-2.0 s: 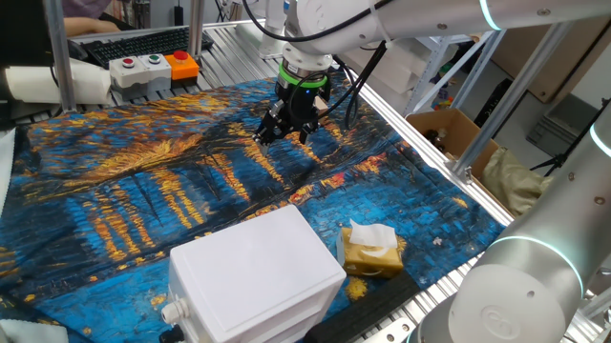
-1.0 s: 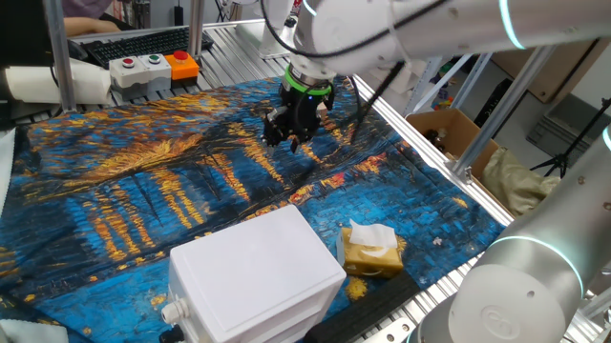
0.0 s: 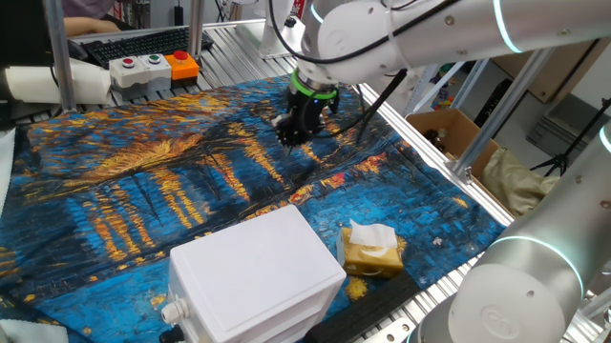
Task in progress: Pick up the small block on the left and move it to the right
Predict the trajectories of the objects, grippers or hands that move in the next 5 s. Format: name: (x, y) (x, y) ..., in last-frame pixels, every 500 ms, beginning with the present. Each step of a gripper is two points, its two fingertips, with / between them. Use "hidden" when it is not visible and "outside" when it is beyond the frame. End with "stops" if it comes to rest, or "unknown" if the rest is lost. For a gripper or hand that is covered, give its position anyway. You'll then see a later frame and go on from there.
gripper: (284, 153)/(284, 153) (291, 146)/(291, 146) (293, 133)/(293, 133) (294, 118)/(294, 118) (296, 120)/(296, 120) (297, 121)/(297, 121) (291, 132)/(291, 132) (292, 138)/(292, 138) stops

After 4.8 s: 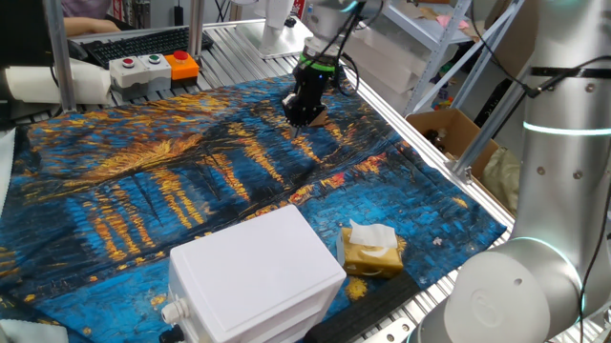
gripper: (292, 138)/(292, 138) (292, 138)/(292, 138) (293, 138)/(293, 138) (293, 138)/(293, 138) (292, 137)/(292, 137) (293, 138)/(293, 138) (293, 138)/(293, 138) (291, 131)/(291, 131) (292, 107)/(292, 107) (297, 90)/(297, 90) (305, 82)/(305, 82)

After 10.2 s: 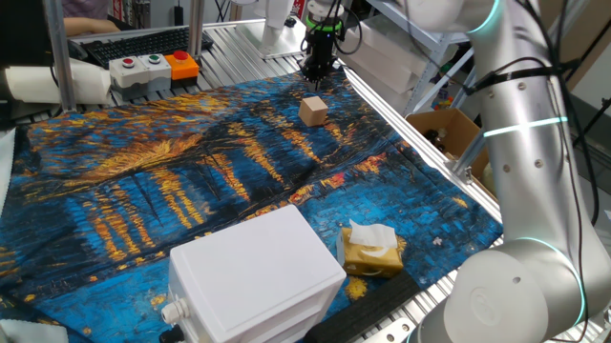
gripper: (312, 91)/(312, 91) (308, 92)/(317, 90) (298, 89)/(321, 85) (297, 95)/(322, 90) (295, 96)/(320, 90) (296, 100)/(321, 94) (294, 103)/(319, 97) (294, 107)/(319, 100) (296, 107)/(320, 99) stops

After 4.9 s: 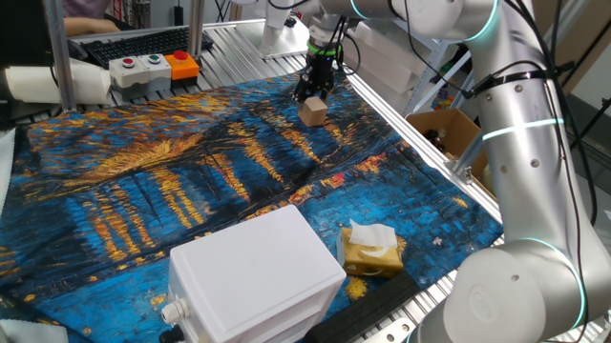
small wooden block: (313, 111) (313, 111) (313, 111) (314, 112) (314, 112) (314, 112) (315, 111) (317, 107) (319, 102) (321, 93) (315, 84)
gripper: (298, 111)/(321, 102) (297, 115)/(319, 105) (297, 118)/(319, 108) (299, 119)/(318, 111) (302, 120)/(315, 114) (302, 120)/(315, 114) (303, 118)/(316, 112) (305, 114)/(318, 109) (307, 108)/(321, 103) (308, 99)/(321, 94) (303, 88)/(318, 84)

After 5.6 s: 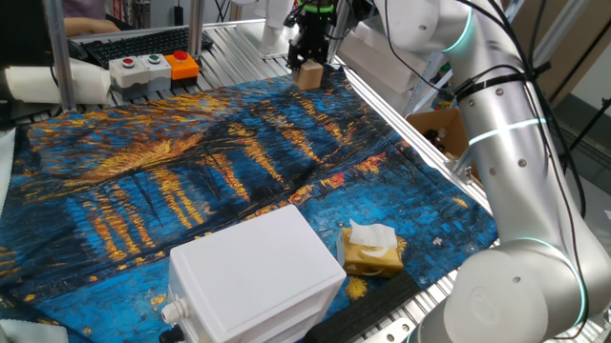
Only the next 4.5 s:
small wooden block: (308, 74) (303, 81) (300, 95) (299, 98) (298, 102) (298, 107) stops
gripper: (293, 82)/(309, 79) (287, 89)/(305, 87) (285, 103)/(304, 101) (284, 104)/(303, 102) (285, 111)/(305, 109) (282, 115)/(302, 113) stops

